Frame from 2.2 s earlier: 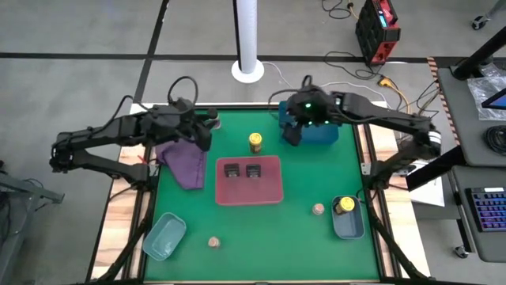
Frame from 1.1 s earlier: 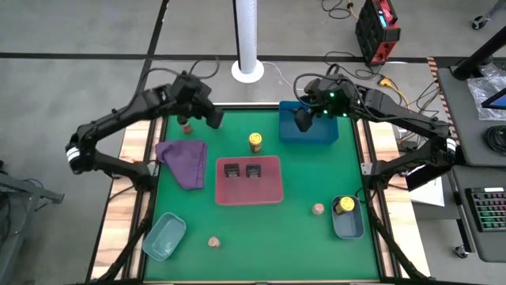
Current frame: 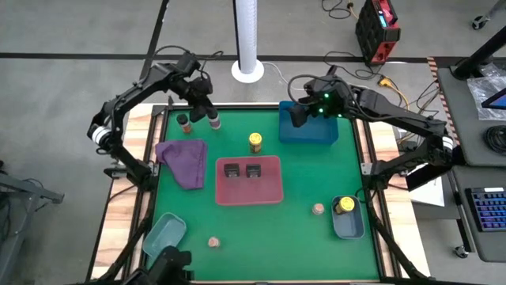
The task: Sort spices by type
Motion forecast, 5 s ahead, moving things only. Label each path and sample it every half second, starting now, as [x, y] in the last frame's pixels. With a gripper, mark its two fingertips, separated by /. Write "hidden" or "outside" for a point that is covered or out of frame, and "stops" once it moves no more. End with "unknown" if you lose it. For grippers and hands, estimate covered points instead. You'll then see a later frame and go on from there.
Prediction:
pink spice jar with black lid: [213, 120] [213, 120] [213, 120] [213, 120] [213, 120] [213, 120] [211, 123] [199, 150] [180, 190] [167, 217] [164, 222]
robot's left gripper: [213, 108]/[214, 112] [216, 104]/[217, 112] [216, 103]/[216, 114] [212, 107]/[213, 118] [213, 109]/[214, 120] [213, 112]/[214, 119] [208, 110]/[211, 117] [196, 137]/[200, 144] [176, 181]/[180, 191] [164, 208]/[167, 219] [162, 217]/[164, 228]
robot's right gripper: [286, 107]/[297, 100] [285, 108]/[297, 101] [285, 108]/[297, 100] [286, 107]/[298, 100] [286, 107]/[298, 100] [287, 107]/[298, 100] [287, 106]/[298, 99] [287, 105]/[296, 96] [279, 108]/[287, 98] [271, 112]/[279, 104] [264, 122]/[271, 113]

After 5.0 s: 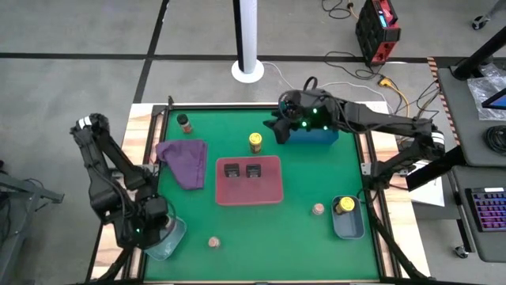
robot's left gripper: [162, 217]/[164, 228] [165, 222]/[166, 233] [167, 224]/[169, 235] [166, 224]/[168, 237] [165, 225]/[167, 238] [162, 222]/[164, 236] [159, 221]/[162, 235] [173, 194]/[178, 204] [202, 153]/[207, 159] [202, 124]/[207, 129] [209, 114]/[213, 120]
robot's right gripper: [264, 122]/[271, 113] [263, 125]/[271, 116] [263, 125]/[271, 116] [263, 125]/[271, 116] [263, 125]/[271, 116] [263, 125]/[271, 115] [263, 125]/[271, 115] [264, 118]/[273, 108] [271, 110]/[278, 99] [285, 104]/[292, 95] [272, 107]/[280, 102]

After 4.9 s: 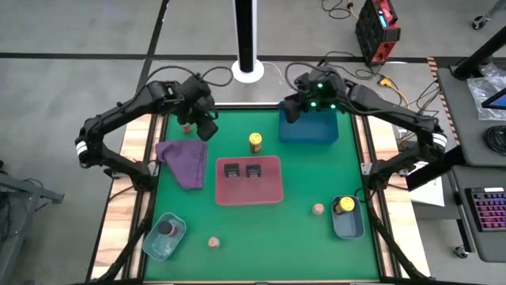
spice jar with yellow lid: [255, 142] [255, 142] [255, 142] [255, 142] [256, 142] [256, 140] [263, 142] [285, 171] [322, 209] [357, 220] [353, 223]
robot's left gripper: [207, 119]/[211, 125] [201, 91]/[207, 97] [197, 88]/[203, 94] [199, 87]/[204, 93] [199, 87]/[204, 93] [200, 84]/[205, 91] [201, 83]/[206, 90] [202, 81]/[208, 88] [209, 92]/[214, 97] stops
robot's right gripper: [277, 105]/[283, 99] [256, 112]/[266, 106] [247, 130]/[259, 123] [248, 143]/[261, 135] [248, 144]/[260, 137] [250, 144]/[258, 139] [252, 137]/[260, 131] [282, 172]/[288, 163] [319, 223]/[323, 211] [357, 227]/[362, 215] [354, 228]/[358, 216]

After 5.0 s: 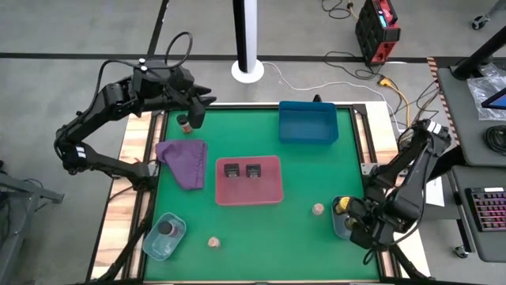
robot's left gripper: [211, 92]/[215, 98] [212, 90]/[217, 97] [214, 90]/[219, 97] [214, 90]/[218, 97] [214, 90]/[218, 97] [214, 90]/[218, 97] [213, 92]/[217, 99] [209, 99]/[213, 106] [197, 108]/[201, 115] [181, 105]/[184, 112] [186, 105]/[189, 112]
robot's right gripper: [354, 228]/[358, 216] [349, 231]/[353, 221] [346, 230]/[352, 219] [346, 230]/[352, 218] [350, 237]/[359, 223] [367, 237]/[376, 223] [340, 218]/[347, 208] [314, 197]/[318, 184] [316, 217]/[314, 201] [323, 221]/[320, 206] [318, 218]/[317, 205]

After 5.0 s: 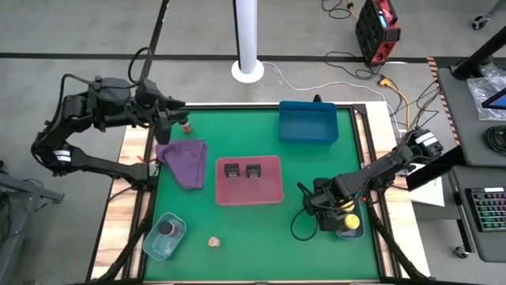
small shaker with pale pink cap: hidden hidden hidden [295, 150] [299, 123] [302, 115] [309, 111] [319, 120] stops
robot's left gripper: [186, 105]/[189, 112] [190, 106]/[193, 113] [190, 105]/[194, 113] [188, 94]/[192, 103] [182, 92]/[186, 101] [162, 86]/[168, 94] [165, 84]/[172, 92] [172, 82]/[179, 90] [179, 83]/[186, 90] [183, 84]/[190, 91] [183, 84]/[190, 91]
robot's right gripper: [318, 218]/[317, 205] [318, 217]/[316, 207] [312, 214]/[312, 206] [286, 153]/[291, 147] [295, 125]/[301, 121] [297, 114]/[304, 112] [304, 110]/[311, 108] [315, 117]/[322, 116] stops

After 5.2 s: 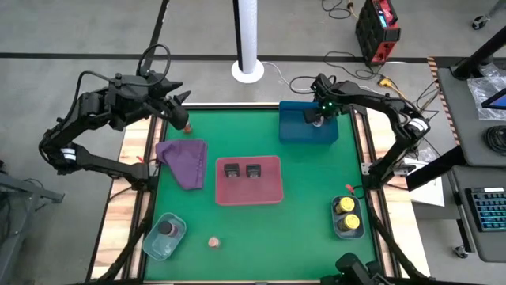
robot's left gripper: [184, 84]/[190, 91] [184, 84]/[190, 91] [194, 88]/[200, 95] [207, 112]/[211, 119] [195, 128]/[200, 135] [189, 130]/[193, 134] [188, 112]/[190, 113] [183, 108]/[186, 110] [179, 111]/[190, 114] [178, 115]/[190, 119] [179, 117]/[191, 121]
robot's right gripper: [314, 117]/[322, 115] [314, 115]/[325, 112] [302, 98]/[312, 95] [300, 102]/[308, 97] [299, 102]/[307, 97] [298, 101]/[306, 96] [298, 102]/[306, 97] [296, 106]/[303, 101] stops

